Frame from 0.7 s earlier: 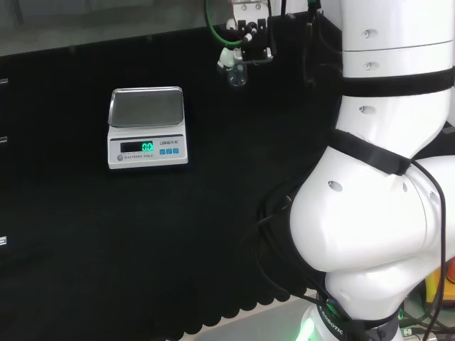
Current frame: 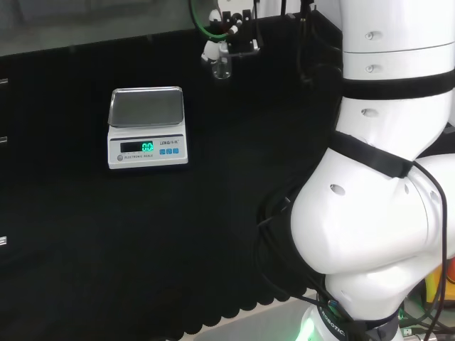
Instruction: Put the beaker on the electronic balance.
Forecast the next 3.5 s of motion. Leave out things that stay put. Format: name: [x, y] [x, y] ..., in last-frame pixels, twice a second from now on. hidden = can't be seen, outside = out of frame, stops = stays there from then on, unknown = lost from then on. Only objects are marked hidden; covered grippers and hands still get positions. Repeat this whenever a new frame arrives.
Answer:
clear glass beaker: [221, 63] [202, 66] [183, 70] [167, 77] [151, 83] [146, 101] [144, 99] [144, 97]
robot's hand: [212, 55] [191, 56] [172, 62] [155, 65] [139, 76] [134, 93] [131, 91] [123, 76]

